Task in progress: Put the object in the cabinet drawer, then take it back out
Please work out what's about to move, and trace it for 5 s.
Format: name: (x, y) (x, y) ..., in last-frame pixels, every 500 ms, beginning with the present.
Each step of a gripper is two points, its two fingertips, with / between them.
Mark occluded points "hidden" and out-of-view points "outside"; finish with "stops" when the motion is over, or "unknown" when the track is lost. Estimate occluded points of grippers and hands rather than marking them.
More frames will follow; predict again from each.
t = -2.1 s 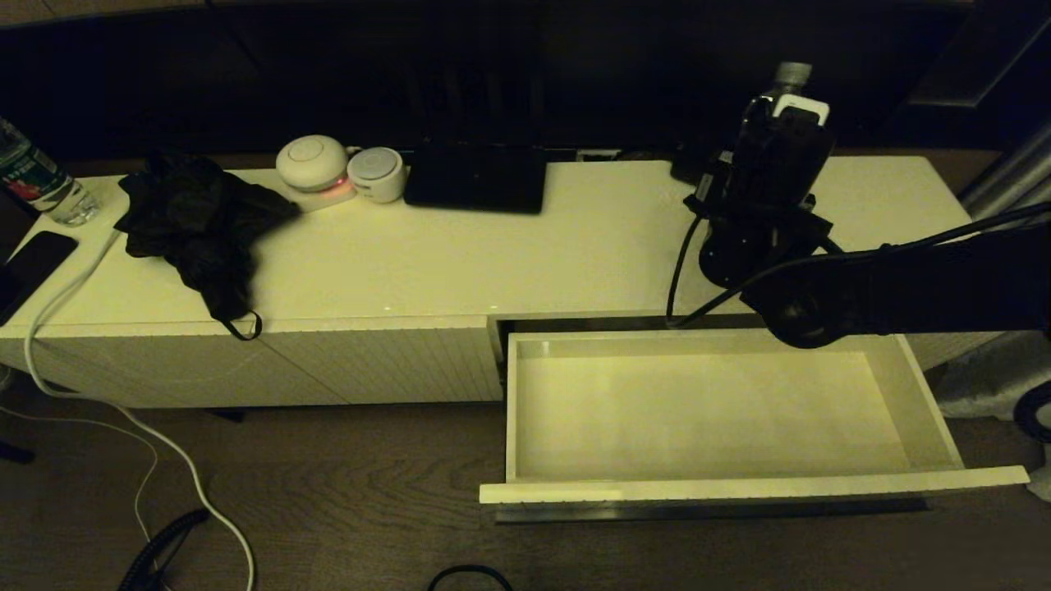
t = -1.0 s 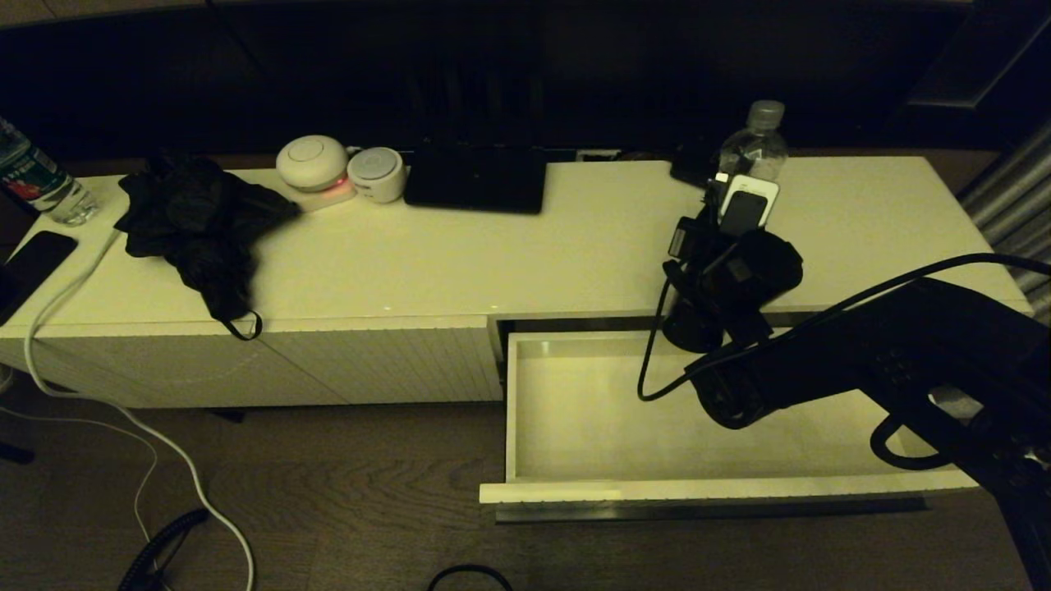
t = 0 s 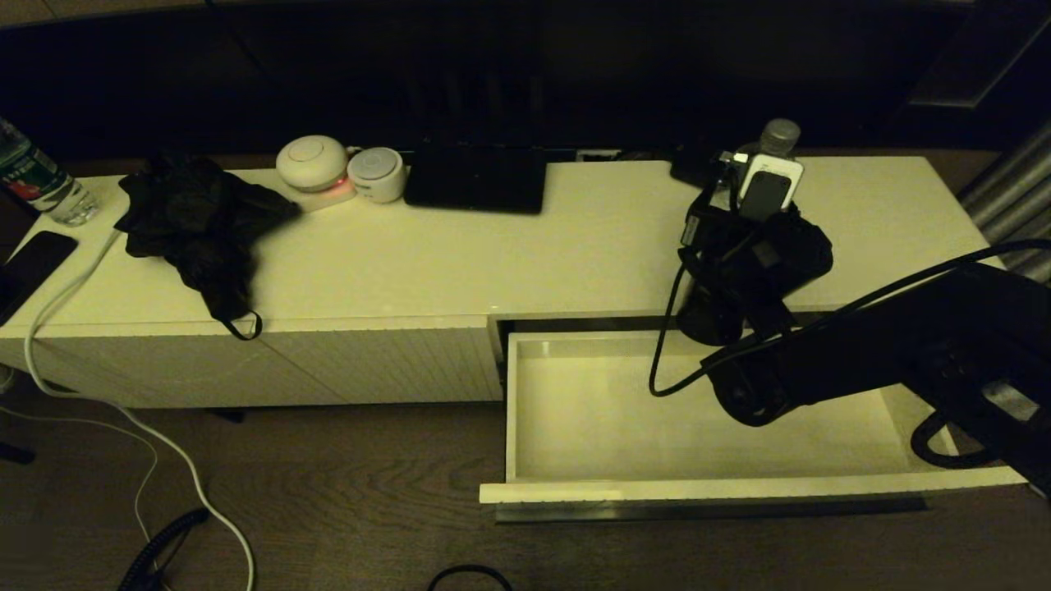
white cabinet drawer: (729, 420) (729, 420) (729, 420) (729, 420) (729, 420) (729, 420) (729, 420) (729, 420) (727, 410) (722, 382) (717, 351)
robot's right gripper: (707, 183)/(779, 206) (720, 180)/(811, 206) (719, 197)/(834, 216) (752, 328)/(875, 294) (879, 579)/(914, 506) outside outside (756, 544)/(756, 542) (741, 488)/(742, 486) (742, 452)/(742, 450) (721, 410)/(721, 409)

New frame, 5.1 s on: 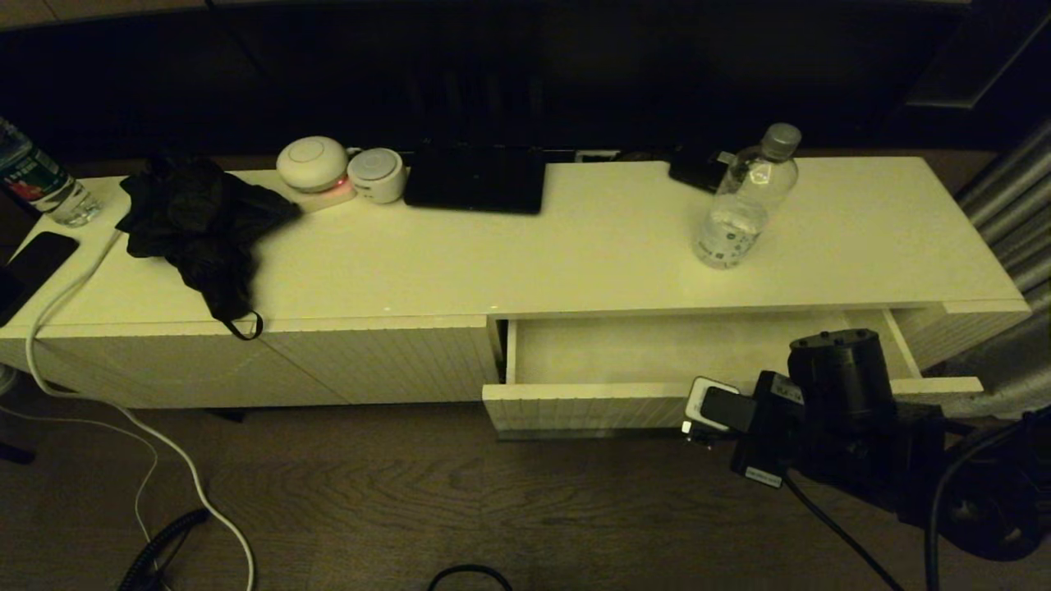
white cabinet drawer: (716, 346) (710, 316) (705, 298) stops
robot's right gripper: (718, 406)/(719, 404) (709, 367)/(710, 366) (699, 348)/(699, 346) (704, 338)/(705, 337) (737, 332)/(738, 330) (862, 316)/(864, 314) outside outside outside outside outside

